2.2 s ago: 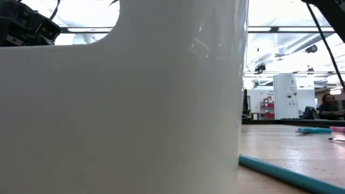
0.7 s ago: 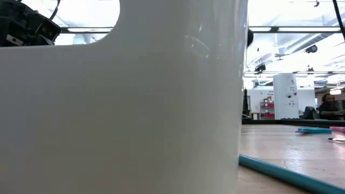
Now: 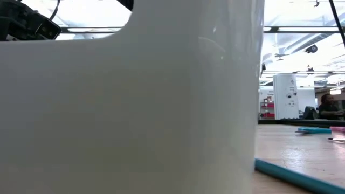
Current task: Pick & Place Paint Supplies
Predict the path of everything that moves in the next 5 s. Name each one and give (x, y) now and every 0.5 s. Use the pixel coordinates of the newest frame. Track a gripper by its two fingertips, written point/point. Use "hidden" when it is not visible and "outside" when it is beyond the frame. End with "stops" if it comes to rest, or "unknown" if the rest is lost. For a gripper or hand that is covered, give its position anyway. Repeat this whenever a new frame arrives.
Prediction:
right gripper: (210, 102)/(237, 97) (210, 102)/(237, 97) (206, 90)/(231, 87) (197, 78)/(221, 75) (175, 86)/(202, 86) (159, 108)/(186, 108) (155, 119)/(182, 119) (151, 129)/(178, 129) (152, 132)/(174, 132) (157, 134)/(169, 134) (160, 130)/(168, 130)

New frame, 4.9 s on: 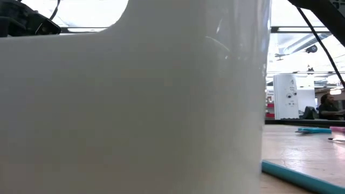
right gripper: (159, 134)/(167, 134) (162, 116)/(170, 116) (181, 75)/(189, 75) (202, 62)/(210, 62) (209, 70)/(217, 70) (216, 78)/(224, 78) (220, 94)/(233, 92) (216, 102)/(239, 100) (208, 80)/(235, 77) (199, 71)/(226, 69) (190, 83)/(217, 82)

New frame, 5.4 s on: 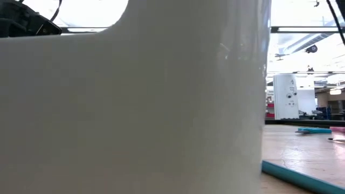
right gripper: (183, 92)/(210, 92) (181, 120)/(204, 120) (184, 131)/(197, 131) (187, 126)/(195, 126) (192, 110)/(200, 110) (207, 70)/(215, 70) (221, 59)/(229, 59) (231, 73)/(239, 73) (233, 91)/(241, 91) (225, 103)/(245, 101) (218, 76)/(245, 73)

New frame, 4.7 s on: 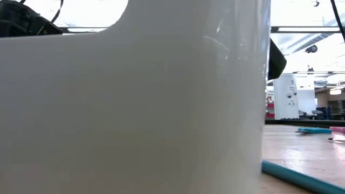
teal and orange paintbrush: (287, 174) (287, 174) (287, 174) (287, 174) (287, 174) (287, 174) (298, 159) (308, 149) (316, 143) stops
right gripper: (221, 105)/(248, 102) (216, 57)/(243, 54) (234, 30)/(261, 32) (260, 43)/(302, 48) (285, 57)/(343, 64) (288, 147)/(330, 159) (322, 167)/(344, 171) (327, 84)/(344, 89) outside outside outside

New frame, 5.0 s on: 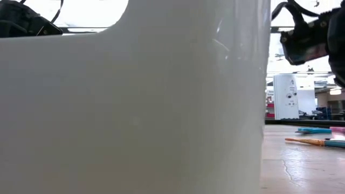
white plastic caddy: (134, 99) (134, 99) (134, 99) (134, 99) (134, 99) (134, 99) (134, 99) (134, 99) (143, 95) (135, 98) (133, 99)
teal and orange paintbrush: (319, 143) (318, 143) (318, 143) (319, 143) (312, 120) hidden hidden hidden hidden hidden hidden
right gripper: outside outside (344, 141)/(344, 148) (344, 142)/(344, 148) (337, 120)/(342, 123) (296, 91)/(302, 94) (254, 63)/(261, 65) (242, 100)/(250, 102) (236, 79)/(260, 80) (228, 43)/(255, 43) (258, 32)/(301, 30)

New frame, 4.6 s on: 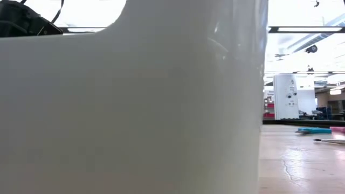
thin paintbrush with silver ferrule: (331, 141) (331, 141) (331, 141) (331, 141) (331, 141) (330, 138) (328, 133) (326, 128) hidden hidden hidden
right gripper: (226, 35)/(253, 35) (266, 32)/(313, 28) outside outside outside outside outside outside outside outside (232, 105)/(240, 105)

